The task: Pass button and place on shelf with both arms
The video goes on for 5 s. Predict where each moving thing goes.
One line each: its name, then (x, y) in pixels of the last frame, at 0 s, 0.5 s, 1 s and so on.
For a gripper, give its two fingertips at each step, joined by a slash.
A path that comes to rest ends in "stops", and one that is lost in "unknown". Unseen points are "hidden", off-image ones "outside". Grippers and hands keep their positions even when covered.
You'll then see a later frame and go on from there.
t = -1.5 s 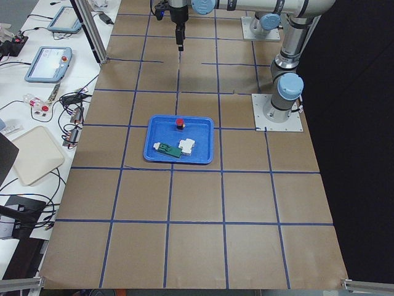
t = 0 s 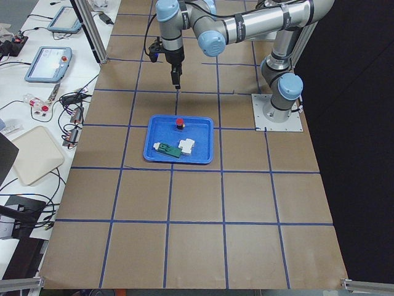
red push button: (180, 124) (180, 124) (180, 124) (179, 121) (176, 115) (174, 101) hidden hidden hidden hidden hidden
robot's left gripper: (179, 89)/(180, 76) (177, 112)/(180, 99) (177, 124)/(182, 110) (179, 127)/(182, 113) (178, 124)/(180, 117) (173, 103)/(174, 96) (171, 56)/(169, 49) (173, 22)/(168, 16) (180, 14)/(174, 10) (181, 10)/(175, 6) (184, 3)/outside

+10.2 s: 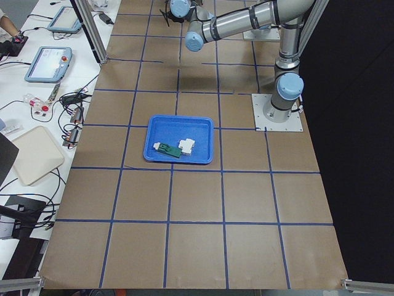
robot's left gripper: outside outside outside outside (176, 10)/outside (176, 19)/(165, 4) (183, 27)/(177, 11) (188, 36)/(188, 22) (188, 42)/(192, 29) (185, 46)/(189, 33) (185, 46)/(189, 33)

